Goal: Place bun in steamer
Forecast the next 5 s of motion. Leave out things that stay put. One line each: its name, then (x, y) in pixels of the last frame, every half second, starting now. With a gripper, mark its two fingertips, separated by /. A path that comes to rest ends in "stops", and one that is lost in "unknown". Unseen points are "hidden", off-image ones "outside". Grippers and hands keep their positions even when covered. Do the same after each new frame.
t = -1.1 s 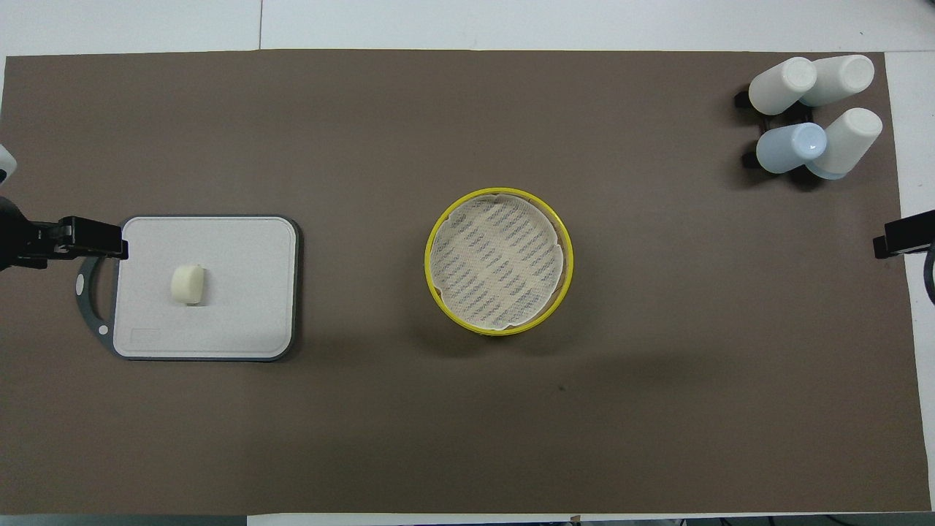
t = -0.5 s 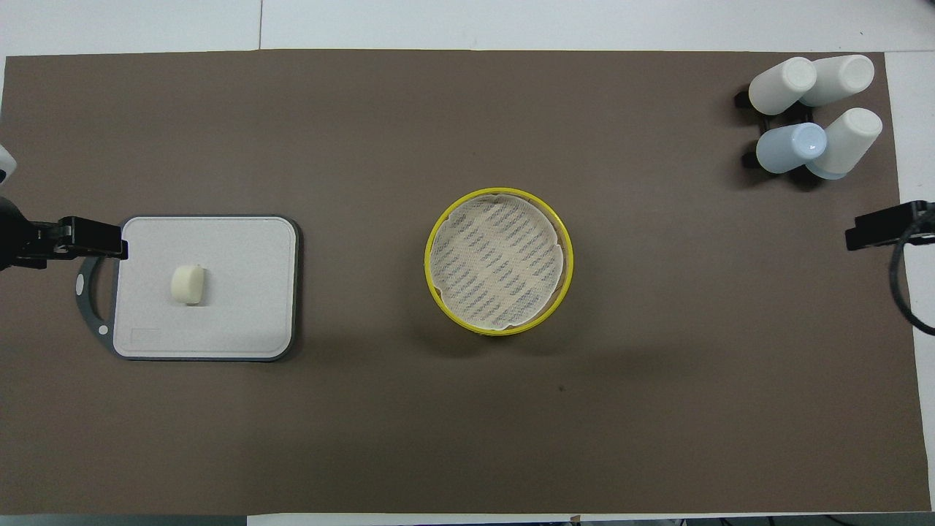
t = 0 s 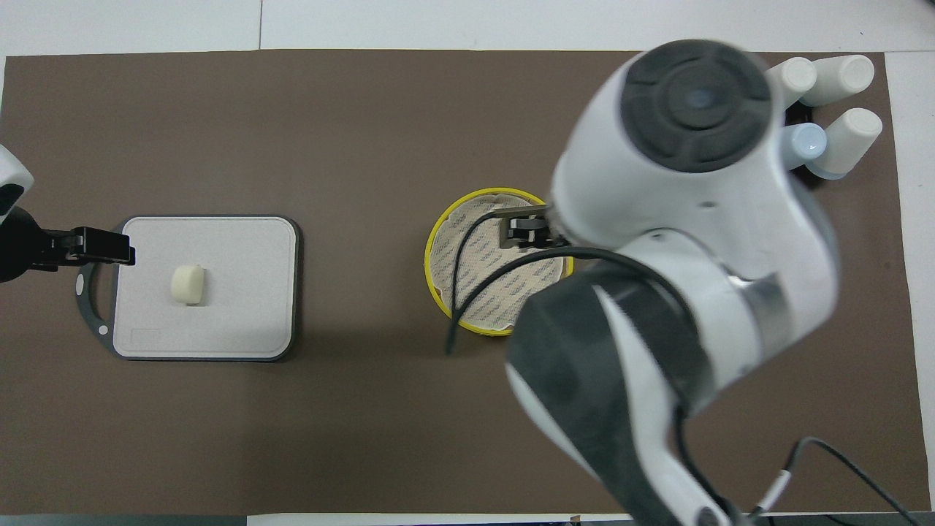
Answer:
small white bun: (187, 283) (187, 283) (187, 283) (187, 283) (180, 277) (186, 251) (282, 226) hidden hidden (481, 278) (481, 278)
yellow-rimmed woven steamer lid: (498, 260) (498, 260) (498, 260) (498, 260) (506, 264) (547, 259) (642, 205) (689, 200) (691, 199) (691, 199) hidden
robot's left gripper: (127, 255)/(54, 262) (189, 282)/(132, 282) (212, 278)/(162, 272) (202, 278)/(176, 275) (188, 274)/(180, 273) (177, 233)/(168, 234) (345, 214)/(336, 217) (472, 259)/(463, 262) (487, 266)/(472, 271) (483, 256)/(432, 273) (283, 214)/(217, 235)
robot's right gripper: (598, 241)/(522, 243) (455, 261)/(392, 264) (444, 278)/(391, 281) (439, 290)/(417, 291) (439, 291)/(431, 292) (465, 275)/(459, 277) (585, 206)/(579, 208) (630, 199)/(624, 201) (634, 200)/(628, 202) (634, 200)/(628, 202) (562, 206)/(556, 207)

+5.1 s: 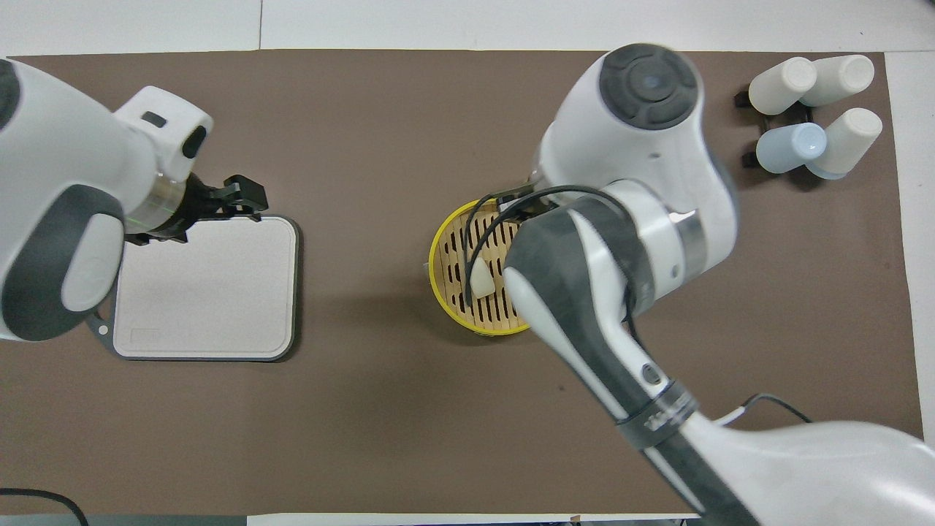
robot's left gripper: (253, 213)/(186, 233) (126, 222)/(52, 236) (120, 234)/(44, 247) stops
robot's right gripper: (535, 217)/(529, 219) (424, 283)/(418, 284) (437, 279)/(432, 280) (433, 280)/(428, 282) (433, 280)/(424, 282) (452, 278)/(409, 290) (499, 242)/(452, 249) (699, 207)/(625, 203) (783, 232)/(703, 234) (844, 238)/(760, 237) (888, 246)/(802, 240)

